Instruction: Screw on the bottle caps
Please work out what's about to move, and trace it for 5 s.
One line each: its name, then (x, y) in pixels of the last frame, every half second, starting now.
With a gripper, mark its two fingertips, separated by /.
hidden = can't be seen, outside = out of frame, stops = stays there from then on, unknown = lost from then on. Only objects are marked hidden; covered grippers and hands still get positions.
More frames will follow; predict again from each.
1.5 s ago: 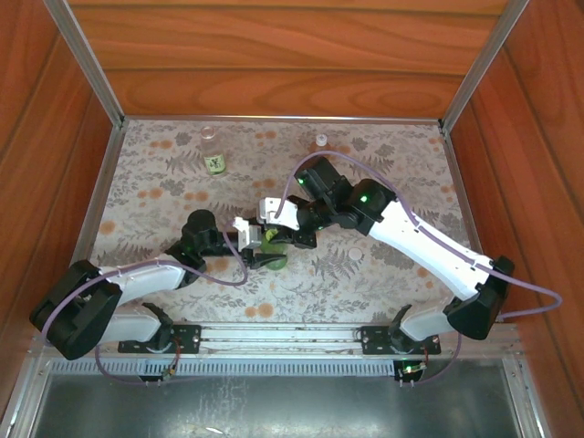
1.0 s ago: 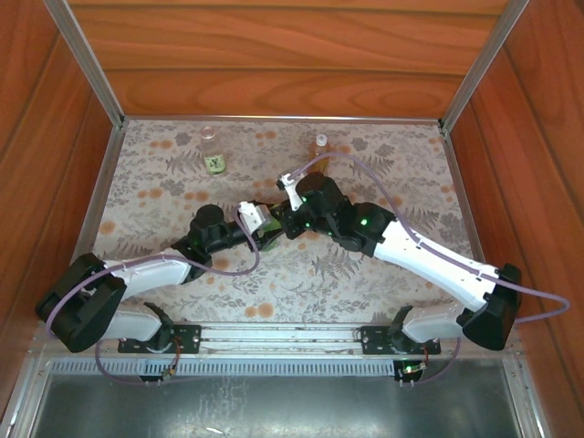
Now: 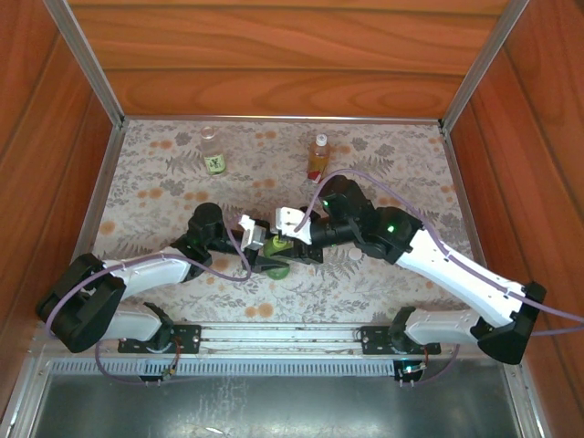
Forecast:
green bottle: (277, 258) (276, 249) (276, 239) (275, 230) (278, 253) (280, 259) (281, 254) (282, 248) (283, 249) (282, 253) (278, 235)
green bottle cap: (278, 240) (280, 230) (281, 221) (283, 211) (280, 234) (279, 240) (280, 235) (283, 230) (283, 230) (282, 233) (283, 214)
robot's left gripper: (293, 241)/(288, 265) (292, 242)/(287, 266) (285, 203)/(293, 224) (286, 208)/(292, 228) (294, 238)/(290, 261) (294, 243)/(288, 265) (288, 204)/(294, 225) (290, 202)/(298, 222) (297, 237)/(292, 260) (297, 241)/(290, 264) (289, 208)/(295, 229)
robot's right gripper: (273, 255)/(273, 233) (273, 251)/(272, 239) (275, 208)/(282, 200) (281, 218)/(292, 205) (274, 248)/(277, 225) (273, 246)/(274, 235) (275, 206)/(281, 198) (280, 204)/(292, 194) (278, 243)/(282, 221) (277, 245)/(278, 234) (280, 212)/(286, 204)

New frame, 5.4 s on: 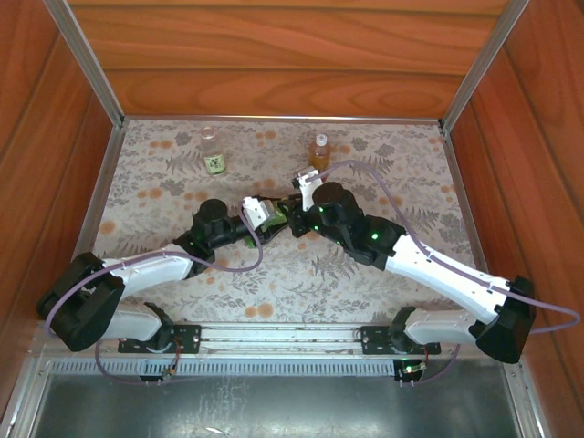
green bottle: (265, 226) (275, 240) (273, 250) (276, 241) (287, 234) (290, 197) (290, 171) stops
green bottle cap: (283, 207) (287, 224) (286, 235) (287, 223) (296, 211) (295, 171) (292, 144) stops
robot's left gripper: (281, 201)/(290, 221) (292, 222)/(292, 245) (294, 236)/(290, 258) (293, 223)/(294, 245) (287, 208)/(294, 245) (245, 212)/(266, 240) (233, 210)/(257, 234) (209, 188)/(239, 203) (177, 144)/(210, 153) (192, 130)/(221, 139) (202, 137)/(225, 146)
robot's right gripper: (283, 201)/(292, 197) (289, 220)/(301, 203) (279, 245)/(282, 228) (280, 227)/(285, 218) (290, 214)/(298, 207) (298, 163)/(307, 160) (285, 142)/(294, 139) (278, 143)/(299, 134) (276, 146)/(300, 129) (274, 163)/(296, 145) (273, 163)/(296, 145)

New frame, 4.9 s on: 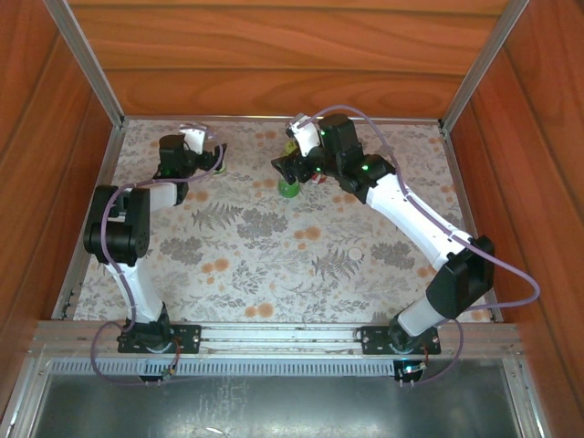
clear bottle with green label: (214, 153) (216, 156) (240, 190) (256, 209) (269, 223) (281, 236) (282, 239) (283, 242) stops
robot's left gripper: (200, 136)/(225, 145) (209, 139)/(226, 146) (234, 169)/(249, 182) (282, 217)/(289, 237) (278, 218)/(290, 248) (276, 218)/(291, 247) (281, 222)/(292, 242) (285, 227)/(294, 248) stops
robot's right gripper: (273, 163)/(296, 145) (275, 166)/(298, 148) (291, 195)/(313, 176) (331, 237)/(359, 230) (340, 241)/(368, 240) (339, 238)/(366, 239) (342, 235)/(370, 237) (346, 240)/(371, 243) (347, 251)/(366, 254) (349, 252)/(364, 255) (346, 246)/(360, 248)

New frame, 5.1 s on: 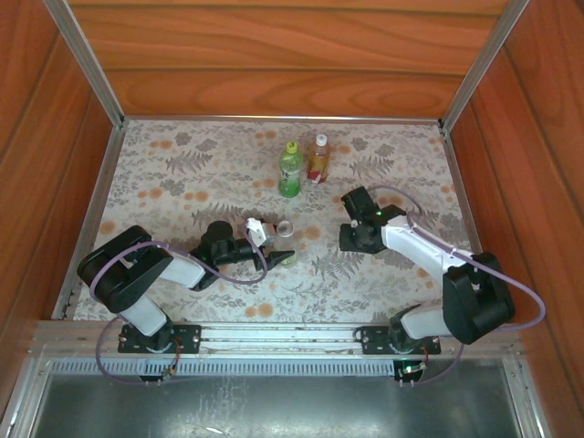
robot's right gripper: (343, 244)/(357, 245) (308, 223)/(323, 220) (281, 228)/(295, 221) (280, 234)/(293, 225) (281, 236)/(293, 225) (280, 238)/(301, 221) (277, 230)/(295, 217) (278, 230)/(291, 220) (279, 230)/(290, 222) (280, 231)/(290, 222) (280, 236)/(289, 226)

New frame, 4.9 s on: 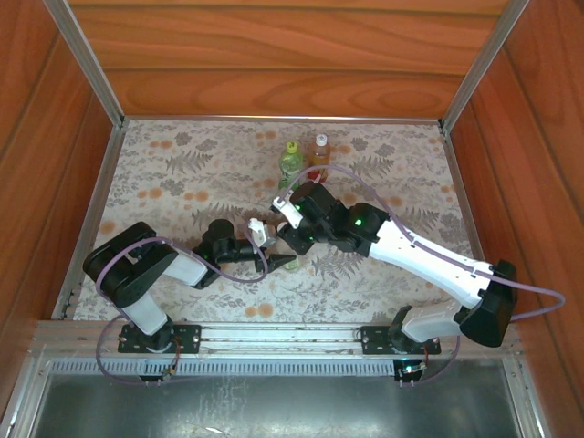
robot's right gripper: (280, 235)/(289, 225) (280, 235)/(288, 225) (280, 233)/(289, 224) (281, 233)/(290, 223) (287, 241)/(298, 229) (294, 249)/(311, 230) (293, 226)/(309, 220) (296, 225)/(306, 222) (295, 225)/(301, 224) (298, 224)/(305, 222) (295, 230)/(306, 227)

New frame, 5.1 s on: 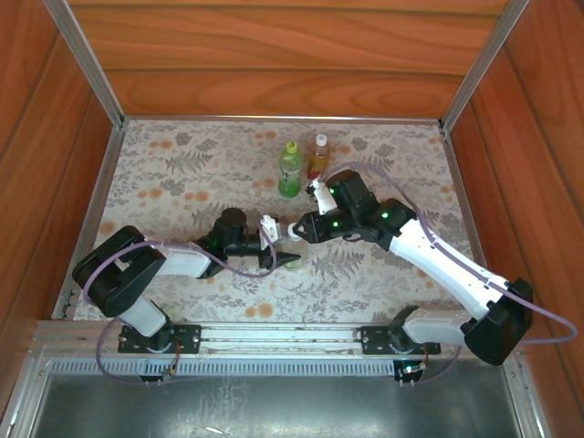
robot's right gripper: (295, 231)/(304, 228) (301, 230)/(307, 228) (299, 232)/(310, 229) (307, 242)/(314, 240) (297, 230)/(313, 225) (287, 234)/(303, 224) (289, 235)/(304, 225) (290, 238)/(305, 227) (288, 240)/(303, 228) stops

